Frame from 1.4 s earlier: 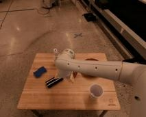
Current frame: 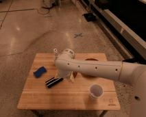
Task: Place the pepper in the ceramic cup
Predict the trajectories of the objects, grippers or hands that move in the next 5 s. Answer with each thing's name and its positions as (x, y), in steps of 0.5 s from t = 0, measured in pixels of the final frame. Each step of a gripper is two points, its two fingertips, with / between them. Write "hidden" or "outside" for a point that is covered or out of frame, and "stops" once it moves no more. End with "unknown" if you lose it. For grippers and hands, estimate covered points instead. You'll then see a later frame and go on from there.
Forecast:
dark red pepper: (73, 76) (73, 76) (73, 76) (73, 76) (74, 76) (74, 75) (73, 75) (72, 73) (76, 73) (84, 76) (92, 79)
robot's right gripper: (70, 82)/(55, 79) (70, 82)/(55, 79) (73, 80)/(58, 76) (76, 76)/(62, 72) (77, 74)/(64, 71) (78, 73)/(68, 71) (74, 72)/(71, 72) (71, 69)/(71, 69) (76, 68)/(75, 68) (85, 69)/(84, 69) (92, 73)/(91, 72)

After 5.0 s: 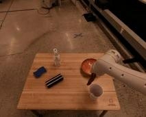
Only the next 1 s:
dark red pepper: (92, 79) (97, 82) (98, 85)
robot's right gripper: (92, 73)/(91, 72) (99, 77)/(96, 75) (104, 83)/(93, 75)

